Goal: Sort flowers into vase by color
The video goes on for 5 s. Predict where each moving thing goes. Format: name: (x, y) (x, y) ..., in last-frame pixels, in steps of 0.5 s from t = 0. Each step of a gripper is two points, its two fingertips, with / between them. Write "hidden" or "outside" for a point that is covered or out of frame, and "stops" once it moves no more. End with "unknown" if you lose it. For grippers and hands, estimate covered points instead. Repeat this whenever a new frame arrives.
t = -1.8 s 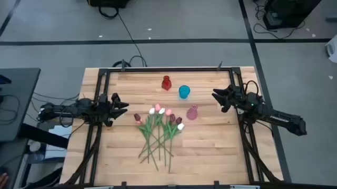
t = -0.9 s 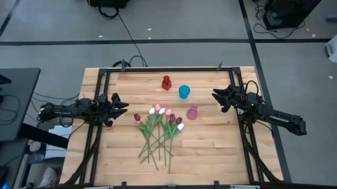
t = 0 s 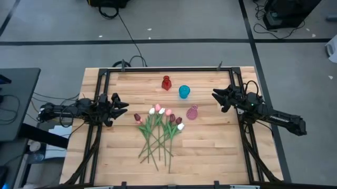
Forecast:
robot's left gripper: (129, 105)/(128, 110) (129, 105)/(128, 110) (129, 105)/(128, 110) (125, 101)/(124, 106) (125, 101)/(123, 106) (125, 101)/(123, 106) (127, 102)/(125, 107) (130, 103)/(130, 108) (131, 114)/(129, 119) stops
robot's right gripper: (212, 94)/(213, 90) (212, 94)/(213, 90) (212, 94)/(213, 90) (212, 94)/(213, 90) (214, 89)/(216, 85) (217, 95)/(216, 89) (200, 100)/(200, 94) (175, 115)/(177, 109) (169, 130)/(172, 125) (168, 134)/(173, 131) (170, 127)/(174, 124)

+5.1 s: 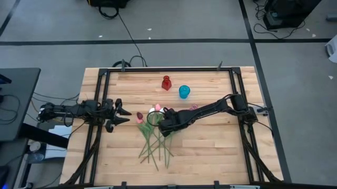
dark red tulip: (171, 134) (171, 135) (172, 135) (172, 135) (175, 134) (181, 133) (182, 130) (181, 124) (181, 118) (180, 109) (183, 94)
robot's right gripper: (171, 126)/(174, 123) (172, 125)/(175, 123) (174, 123)/(178, 120) (173, 122)/(177, 120) (174, 125)/(176, 124) (172, 123)/(173, 123) (173, 120)/(173, 119) (172, 113)/(173, 112) (170, 108)/(170, 107) (172, 100)/(172, 100) (181, 90)/(181, 89)

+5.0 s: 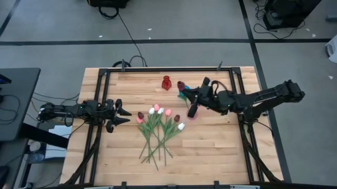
dark red tulip: (183, 94) (193, 85) (190, 86) (192, 85) (194, 83) (195, 83) (194, 83) (195, 81) (192, 84) (190, 91) (190, 99)
robot's right gripper: (181, 90)/(181, 89) (192, 77)/(192, 77) (188, 80)/(189, 80) (191, 77)/(192, 76) (194, 76)/(195, 76) (192, 80)/(192, 79) (193, 78)/(194, 77) (194, 77)/(194, 76) (191, 79)/(192, 78) (188, 87)/(189, 86) (187, 98)/(191, 93)

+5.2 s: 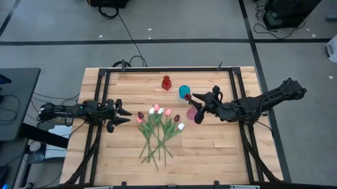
robot's left gripper: (132, 115)/(130, 121) (132, 115)/(130, 120) (133, 111)/(132, 116) (138, 119)/(139, 124) (142, 125)/(141, 131) (142, 127)/(141, 133) (141, 128)/(139, 134) (140, 128)/(139, 134) (139, 133)/(137, 138) (140, 140)/(137, 145) (143, 140)/(142, 146)
robot's right gripper: (189, 99)/(192, 94) (189, 109)/(193, 100) (197, 109)/(201, 100) (194, 119)/(197, 110) (176, 142)/(178, 134) (162, 148)/(165, 140) (155, 141)/(158, 135) (157, 138)/(158, 137) (158, 137)/(158, 137) (162, 137)/(162, 137) (158, 140)/(159, 139)

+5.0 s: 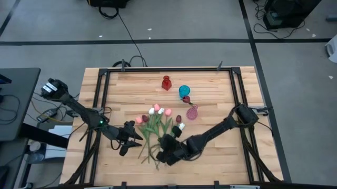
dark red tulip: (157, 135) (157, 135) (157, 135) (157, 136) (155, 136) (155, 134) (152, 127) (148, 120) (145, 115) (148, 112) (165, 109)
dark red tulip: (167, 137) (167, 137) (167, 137) (167, 137) (167, 137) (170, 138) (180, 138) (185, 138) stops
robot's left gripper: (143, 140)/(142, 146) (143, 141)/(142, 147) (143, 141)/(142, 147) (143, 141)/(142, 147) (143, 142)/(141, 148) (143, 142)/(141, 148) (144, 141)/(142, 147) (148, 134)/(147, 140) (142, 124)/(142, 130) (144, 121)/(144, 126) (148, 117)/(149, 122)
robot's right gripper: (158, 140)/(159, 139) (157, 141)/(159, 137) (159, 139)/(161, 135) (161, 138)/(162, 137) (160, 137)/(160, 137) (159, 136)/(160, 135) (158, 129)/(158, 129) (153, 124)/(154, 123) (148, 120)/(148, 120) (155, 116)/(156, 115) (179, 109)/(179, 109)

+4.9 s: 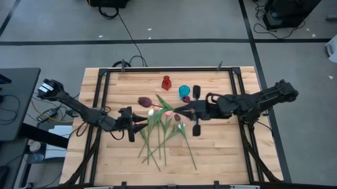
dark red tulip: (162, 108) (178, 112) (173, 119) (168, 125) (169, 127) (170, 126) (172, 123) (176, 123) (178, 123) (178, 123) (177, 119)
robot's left gripper: (148, 119)/(149, 124) (154, 117)/(155, 123) (164, 126)/(166, 132) (172, 135)/(173, 142) (179, 129)/(182, 136) (183, 127)/(185, 133) (182, 132)/(182, 132) (176, 138)/(176, 138) (177, 140)/(177, 140) (177, 140)/(177, 141) (179, 138)/(179, 138)
robot's right gripper: (174, 111)/(174, 110) (186, 116)/(186, 116) (178, 123)/(178, 122) (174, 127)/(174, 126) (174, 130)/(175, 129) (175, 129)/(175, 129) (176, 130)/(176, 127) (181, 129)/(182, 124) (181, 128)/(182, 122) (179, 125)/(179, 119) (176, 122)/(176, 116)

